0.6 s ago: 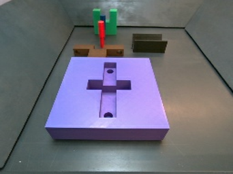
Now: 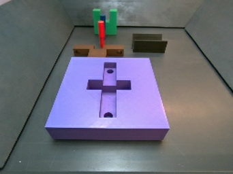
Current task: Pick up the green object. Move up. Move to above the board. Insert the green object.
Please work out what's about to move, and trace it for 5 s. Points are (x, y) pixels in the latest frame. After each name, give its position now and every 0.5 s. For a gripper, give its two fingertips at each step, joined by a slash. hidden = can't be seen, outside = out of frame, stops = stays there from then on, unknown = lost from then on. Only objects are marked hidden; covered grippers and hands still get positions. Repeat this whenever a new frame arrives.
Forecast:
green U-shaped block: (105, 22) (105, 22) (105, 22) (105, 22) (105, 22) (107, 21) (107, 21) (107, 21) (107, 19) (107, 8) hidden
gripper: outside outside (125, 5)/(105, 4) (126, 11)/(107, 10) (125, 18)/(106, 16) (121, 19)/(110, 18) (120, 18)/(112, 17) (119, 18)/(111, 17) (119, 18)/(111, 17) outside outside

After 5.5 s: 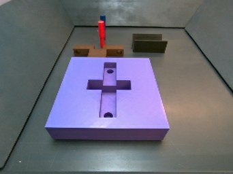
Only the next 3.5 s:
green U-shaped block: hidden hidden hidden (94, 2) (98, 22) (103, 47) (108, 73) (108, 81)
gripper: outside outside outside outside (138, 26)/(117, 26) (134, 56)/(115, 55) (133, 68)/(116, 67) (131, 79)/(115, 78)

